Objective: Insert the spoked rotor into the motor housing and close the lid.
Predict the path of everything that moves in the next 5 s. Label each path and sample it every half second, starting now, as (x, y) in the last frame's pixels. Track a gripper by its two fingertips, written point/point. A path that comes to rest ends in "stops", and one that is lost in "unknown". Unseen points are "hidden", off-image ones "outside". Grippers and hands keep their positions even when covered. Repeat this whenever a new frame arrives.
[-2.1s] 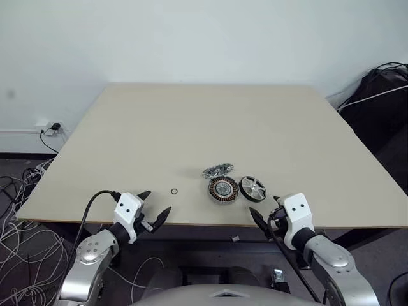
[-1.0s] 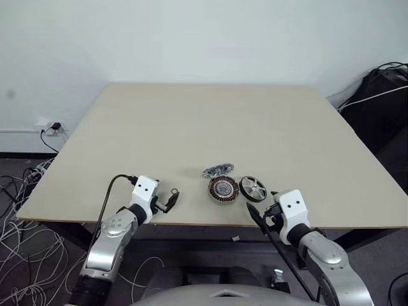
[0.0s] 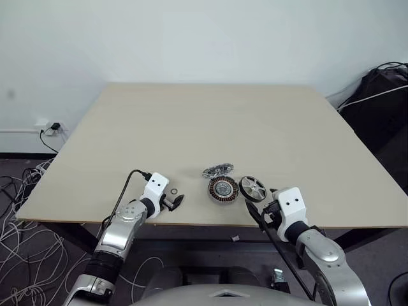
small metal ring: (174, 191) (176, 190) (183, 189) (210, 191) (226, 190) (224, 188) stops
left gripper: (164, 184)/(184, 195) (170, 185)/(183, 192) (181, 186)/(187, 190) (209, 188)/(213, 193) (224, 187)/(229, 192) (223, 185)/(228, 190) (220, 186)/(225, 190) (214, 189)/(217, 192) (207, 192)/(209, 194) (183, 188)/(185, 190) (178, 189)/(180, 191)
right gripper: (245, 199)/(270, 189) (245, 198)/(271, 188) (246, 198)/(272, 188) (246, 198)/(272, 188) (247, 198)/(272, 188) (246, 198)/(272, 188) (246, 196)/(268, 188) (245, 192)/(259, 187) (244, 188)/(250, 186) (228, 188)/(231, 186) (222, 191)/(225, 189)

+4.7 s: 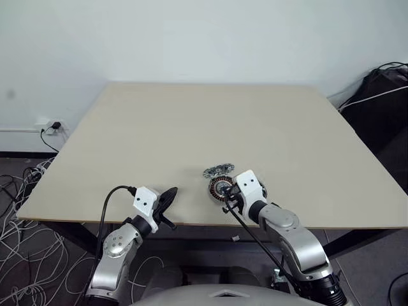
left gripper: (176, 187)/(178, 189) (179, 191)/(181, 193) (183, 195)/(185, 196) stops
right gripper: (222, 189)/(225, 187) (222, 192)/(224, 190) (221, 192)/(224, 190) (220, 190)/(222, 188) (218, 187)/(220, 185) (214, 186)/(217, 183) (215, 187)/(217, 184) (216, 186)/(218, 184) (216, 184)/(219, 181) (217, 181)/(220, 179) (218, 178)/(222, 176)

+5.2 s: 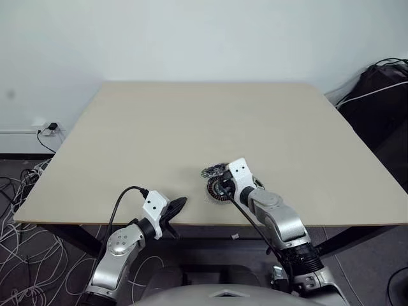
right gripper: (217, 180)/(221, 177) (216, 183)/(219, 180) (214, 186)/(217, 183) (214, 184)/(216, 182) (214, 183)/(216, 180) (214, 185)/(216, 182) (226, 184)/(229, 181) (238, 182)/(241, 180) (226, 184)/(229, 181) (222, 186)/(224, 184) (220, 189)/(222, 187)

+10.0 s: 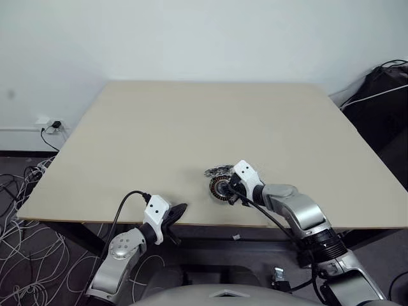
right gripper: (222, 189)/(224, 186) (228, 191)/(229, 189) (228, 179)/(230, 177) (226, 181)/(228, 178) (224, 183)/(226, 180) (224, 182)/(226, 180) (221, 183)/(223, 181) (221, 186)/(223, 183) (225, 187)/(226, 185) (224, 183)/(226, 180) (221, 185)/(222, 182)

